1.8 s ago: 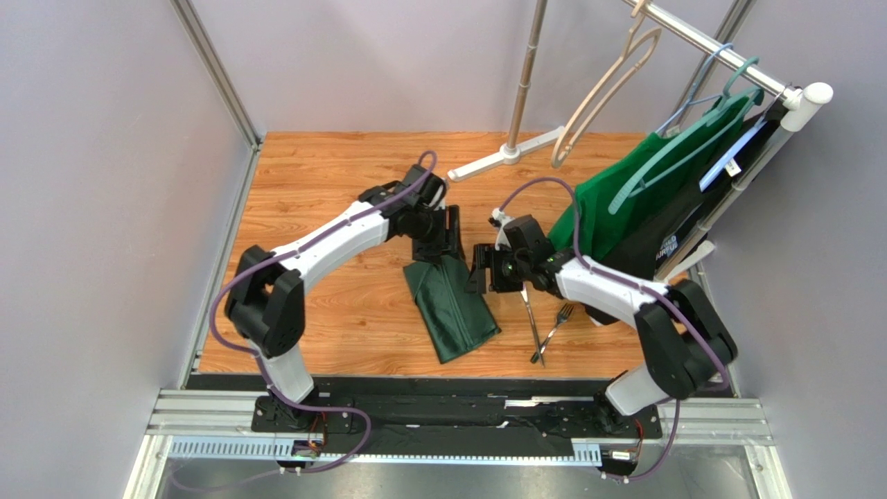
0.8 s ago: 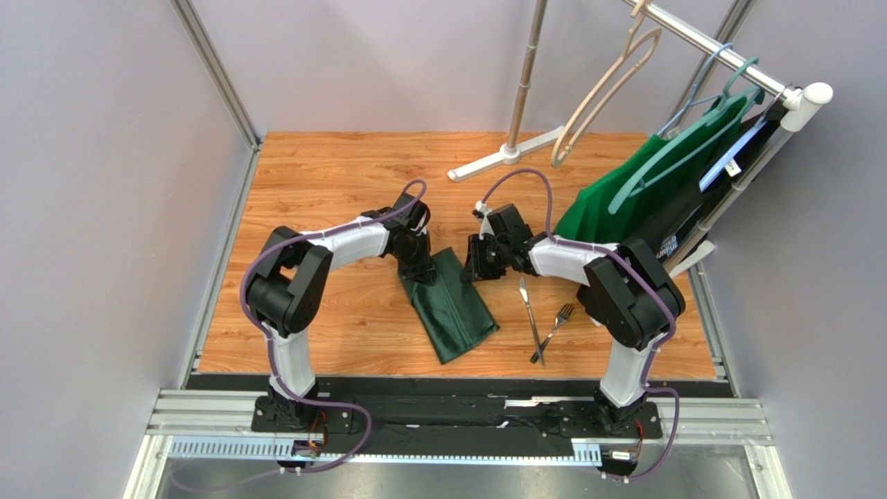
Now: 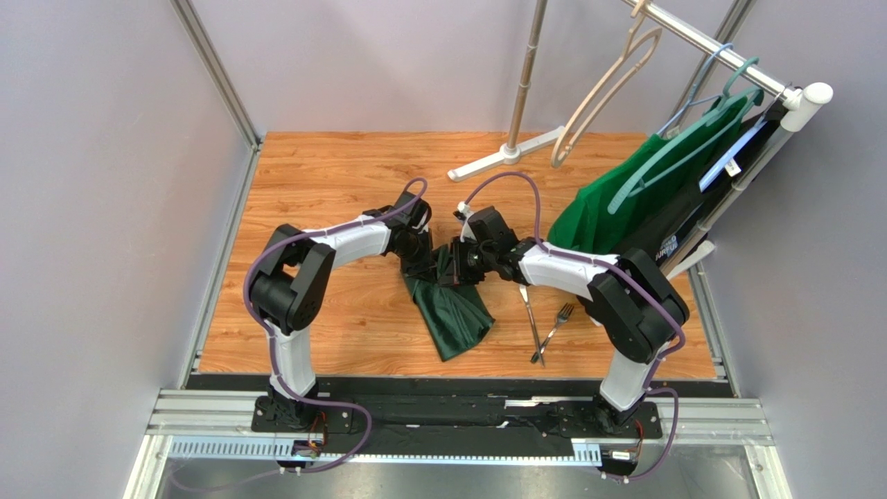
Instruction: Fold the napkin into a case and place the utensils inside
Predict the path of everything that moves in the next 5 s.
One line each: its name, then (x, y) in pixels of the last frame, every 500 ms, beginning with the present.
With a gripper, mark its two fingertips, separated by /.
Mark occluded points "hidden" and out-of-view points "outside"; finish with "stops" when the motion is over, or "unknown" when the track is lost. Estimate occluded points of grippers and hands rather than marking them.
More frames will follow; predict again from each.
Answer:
dark green napkin: (448, 302) (450, 304) (452, 305) (451, 306) (446, 310) (443, 312) (442, 312) (437, 313) stops
green shirt: (642, 186) (642, 186) (642, 188) (644, 195) (642, 199) (645, 203) (642, 208) (644, 203) (644, 197) stops
black garment: (679, 215) (679, 215) (676, 215) (677, 212) (681, 211) (697, 205) (697, 201) (694, 204) (683, 208) stops
robot's left gripper: (437, 280)/(437, 280) (434, 278)/(434, 278) (450, 285)/(458, 285) (465, 318)/(478, 322) (455, 323)/(472, 333) (479, 327)/(497, 341) (471, 338)/(485, 348) (464, 340)/(464, 340) (460, 338)/(460, 338) (455, 336)/(455, 336) (453, 336)/(453, 336)
robot's right gripper: (440, 283)/(440, 283) (452, 278)/(453, 278) (476, 296)/(503, 298) (480, 323)/(495, 324) (473, 339)/(476, 340) (508, 306)/(532, 317) (513, 319)/(538, 330) (497, 312)/(521, 323) (470, 303)/(492, 317) (451, 302)/(469, 316) (448, 289)/(462, 301)

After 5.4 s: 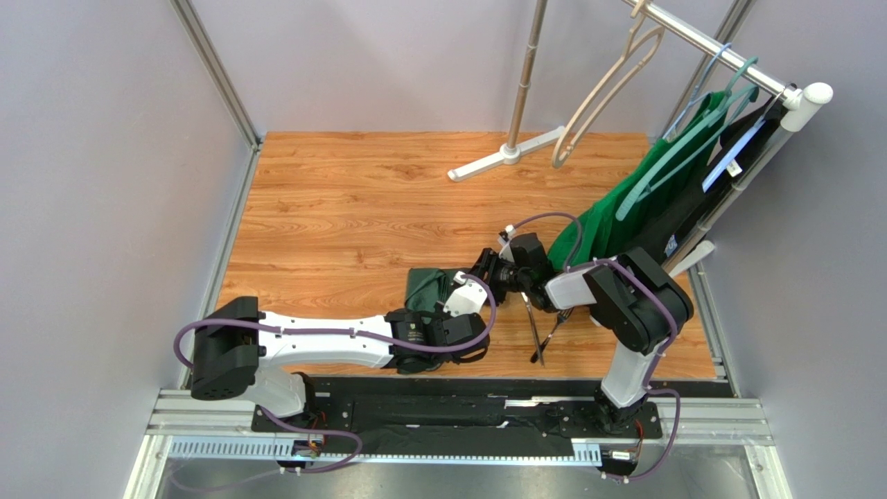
robot's left gripper: (454, 337)/(454, 337) (448, 319)/(455, 322) (437, 295)/(437, 295) (465, 280)/(465, 280) (451, 275)/(451, 275) (441, 271)/(441, 271) (442, 269)/(449, 270) (444, 286)/(444, 286) (450, 285)/(450, 285) (446, 290)/(446, 290) (434, 298)/(434, 298)

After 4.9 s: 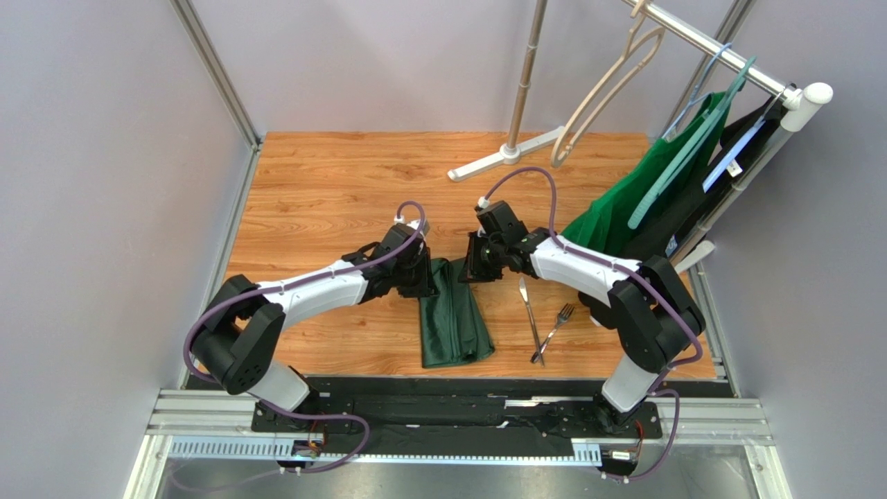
robot's left gripper: (437, 292)/(437, 292) (437, 306)/(437, 306) (443, 305)/(443, 305) (430, 302)/(430, 302) (435, 294)/(435, 294) (419, 298)/(440, 299) (430, 302)/(458, 308) (431, 304)/(462, 311) (428, 297)/(460, 303) (434, 299)/(466, 304) (440, 303)/(451, 304)
robot's right gripper: (461, 280)/(461, 280) (452, 280)/(452, 280) (445, 288)/(445, 288) (455, 288)/(455, 288) (454, 280)/(454, 280) (453, 288)/(453, 288) (450, 288)/(450, 288) (444, 290)/(444, 290) stops

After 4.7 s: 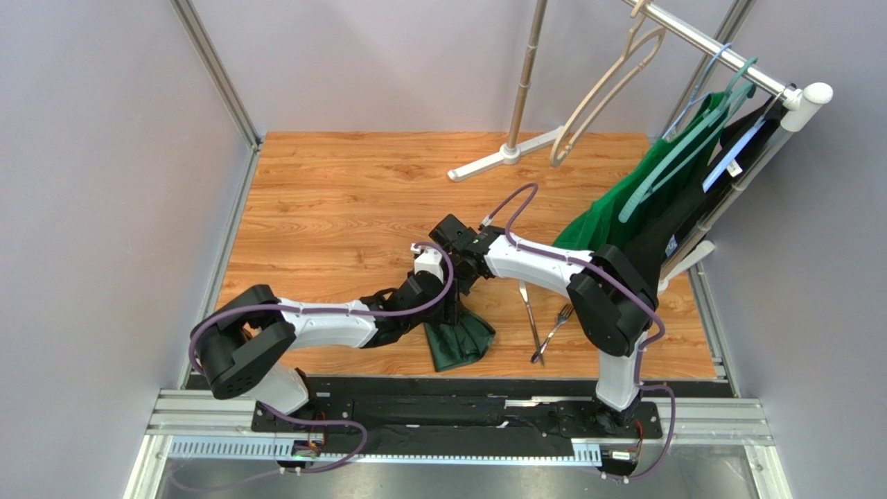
dark green napkin: (456, 319) (453, 317) (449, 316) (452, 312) (468, 307) stops
robot's left gripper: (438, 300)/(461, 303) (435, 304)/(450, 306) (406, 292)/(410, 292) (412, 297)/(412, 297) (437, 290)/(437, 290) (442, 288)/(442, 288) (442, 287)/(442, 287) (440, 290)/(440, 290) (430, 276)/(440, 274) (431, 273)/(455, 269) (443, 266)/(456, 264)
robot's right gripper: (445, 288)/(445, 288) (440, 289)/(440, 289) (461, 283)/(461, 283) (463, 277)/(463, 277) (459, 274)/(459, 274) (457, 281)/(458, 281) (449, 291)/(457, 291) (447, 292)/(460, 291) (451, 284)/(451, 284) (460, 288)/(460, 288) (498, 300)/(498, 300)

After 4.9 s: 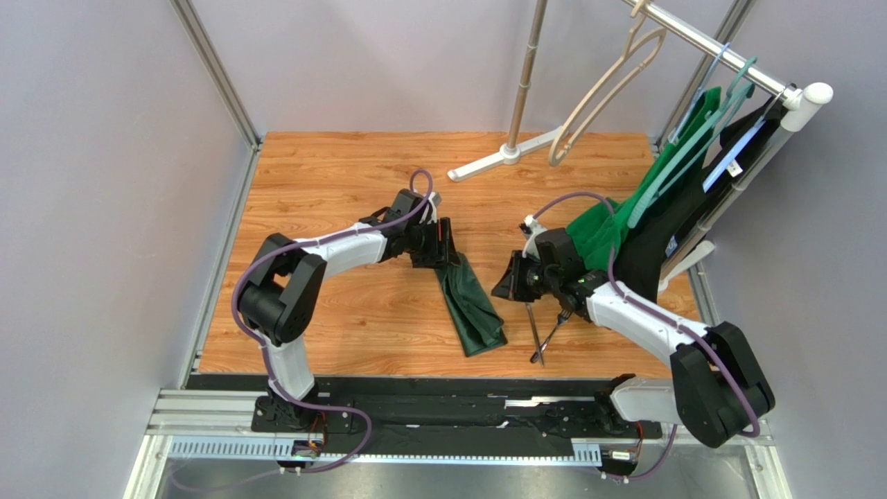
robot's left gripper: (442, 266)/(460, 263) (447, 265)/(447, 265) (443, 264)/(443, 264) (437, 263)/(449, 261) (434, 291)/(434, 291) (446, 312)/(446, 312) (450, 311)/(450, 311) (448, 318)/(448, 318) (454, 320)/(454, 320) (448, 320)/(448, 320) (466, 276)/(466, 276)
robot's right gripper: (492, 293)/(492, 293) (497, 319)/(497, 319) (474, 327)/(474, 327) (471, 334)/(471, 334) (466, 326)/(480, 322) (464, 338)/(476, 330) (473, 334)/(476, 331) (476, 327)/(476, 327) (456, 328)/(456, 328) (458, 333)/(459, 333) (453, 334)/(463, 331)

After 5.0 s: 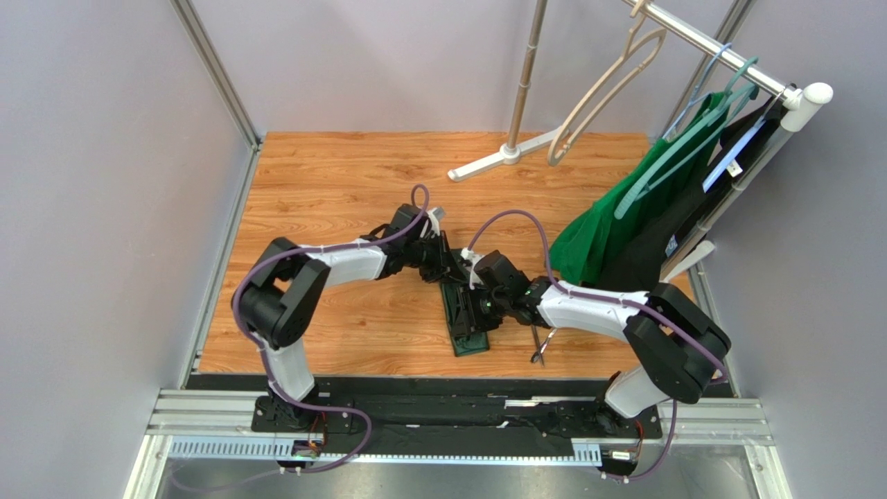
robot's left gripper: (466, 279)/(466, 279) (455, 285)/(455, 285) (454, 283)/(454, 283) (452, 281)/(453, 281) (428, 235)/(450, 232) (429, 252)/(449, 249) (435, 255)/(448, 253) (431, 252)/(435, 251) (433, 254)/(433, 254) (424, 257)/(428, 256) (418, 258)/(430, 256)
robot's right gripper: (453, 333)/(463, 330) (457, 315)/(457, 315) (452, 338)/(452, 338) (457, 339)/(457, 339) (445, 291)/(451, 289) (459, 274)/(465, 273) (457, 274)/(461, 274) (440, 259)/(448, 259) (439, 260)/(445, 260) (435, 256)/(438, 256) (440, 254)/(440, 254)

